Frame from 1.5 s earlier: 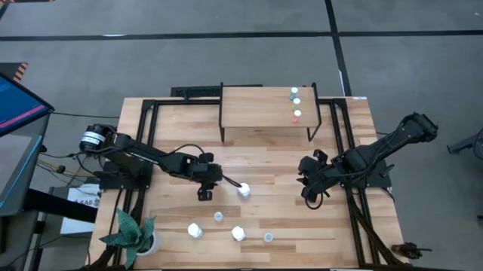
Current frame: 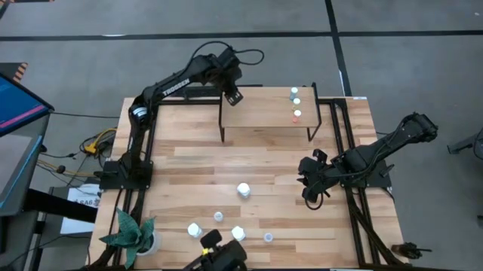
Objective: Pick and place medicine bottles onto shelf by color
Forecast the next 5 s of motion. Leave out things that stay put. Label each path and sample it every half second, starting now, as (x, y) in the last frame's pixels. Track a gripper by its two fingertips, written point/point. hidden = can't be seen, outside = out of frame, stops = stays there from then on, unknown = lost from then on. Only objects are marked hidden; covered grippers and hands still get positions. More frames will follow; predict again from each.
robot's left gripper: (231, 91)/(234, 94) (233, 90)/(237, 98) (239, 79)/(244, 89) (233, 102)/(235, 113) (233, 130)/(234, 142) (235, 161)/(234, 174) (228, 183)/(223, 196) (203, 186)/(201, 199) (208, 200)/(208, 212) (212, 209)/(211, 221) (216, 209)/(217, 221)

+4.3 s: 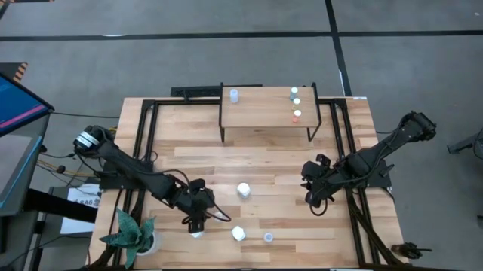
small pale blue bottle: (218, 217) (218, 217) (218, 217) (218, 217) hidden hidden hidden (236, 109) (236, 107) (236, 106) hidden
robot's left gripper: (211, 205)/(211, 217) (216, 210)/(216, 222) (218, 210)/(219, 222) (221, 209)/(221, 221) (220, 213)/(220, 219) (227, 192)/(226, 198) (241, 132)/(240, 138) (236, 108)/(238, 113) (235, 103)/(237, 108) stops

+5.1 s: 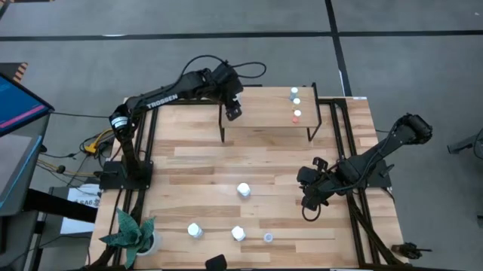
robot's left gripper: (236, 98)/(240, 106) (246, 101)/(249, 110) (240, 137)/(241, 147) (254, 179)/(252, 190) (263, 216)/(260, 226) (267, 225)/(263, 240) (271, 233)/(267, 247) (274, 233)/(270, 246) (273, 235)/(271, 243) (277, 226)/(275, 233) (271, 171)/(269, 177)
robot's right gripper: (300, 188)/(302, 182) (300, 188)/(302, 182) (300, 188)/(302, 182) (304, 192)/(305, 186) (312, 203)/(313, 196) (315, 208)/(316, 201) stops

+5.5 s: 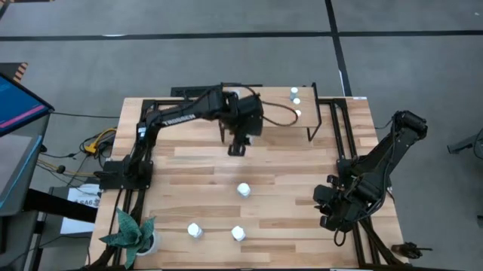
small pale blue bottle: (249, 139) hidden (235, 110) hidden hidden hidden hidden hidden hidden hidden (237, 116)
robot's left gripper: (251, 138)/(249, 144) (238, 128)/(237, 133) (233, 117)/(232, 122) (229, 116)/(229, 121) (229, 125)/(229, 129) (241, 113)/(241, 119) (242, 114)/(243, 120) (243, 115)/(243, 120) (240, 112)/(241, 120) (242, 106)/(243, 116) (240, 115)/(240, 125)

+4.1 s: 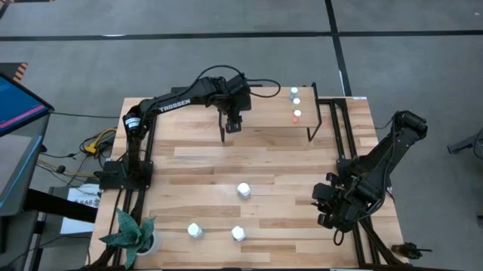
white medicine bottle: (244, 190) (244, 190) (244, 190) (244, 190) (244, 190) (244, 190) (244, 190) (249, 191) (261, 192) (266, 190) (266, 190)
robot's left gripper: (240, 110)/(240, 120) (243, 103)/(245, 114) (235, 121)/(234, 132) (226, 142)/(225, 150) (190, 155)/(189, 163) (198, 173)/(198, 180) (219, 182)/(219, 191) (236, 186)/(237, 195) (255, 186)/(256, 195) (253, 187)/(254, 195) (234, 184)/(234, 193)
robot's right gripper: (312, 204)/(313, 197) (312, 204)/(313, 197) (311, 204)/(313, 198) (305, 208)/(307, 202) (285, 209)/(287, 203) (268, 193)/(269, 186) (266, 189)/(268, 182) (269, 188)/(271, 182) (271, 191)/(273, 185) (277, 192)/(279, 187) (276, 192)/(278, 186)

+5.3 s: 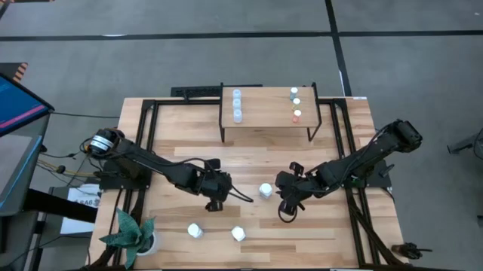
white medicine bottle: (266, 190) (266, 190) (266, 190) (266, 190) (266, 190) (266, 192) hidden (260, 129) (261, 117) (262, 102) (263, 93)
robot's left gripper: (225, 180)/(226, 189) (216, 173)/(218, 182) (212, 171)/(213, 180) stops
robot's right gripper: (276, 192)/(277, 186) (268, 194)/(271, 182) (264, 191)/(269, 179) (261, 194)/(266, 183) (261, 195)/(266, 183) (263, 195)/(266, 185) (258, 189)/(259, 180) (258, 142)/(259, 132) (259, 100)/(260, 92) (258, 95)/(260, 88) (260, 97)/(262, 88)

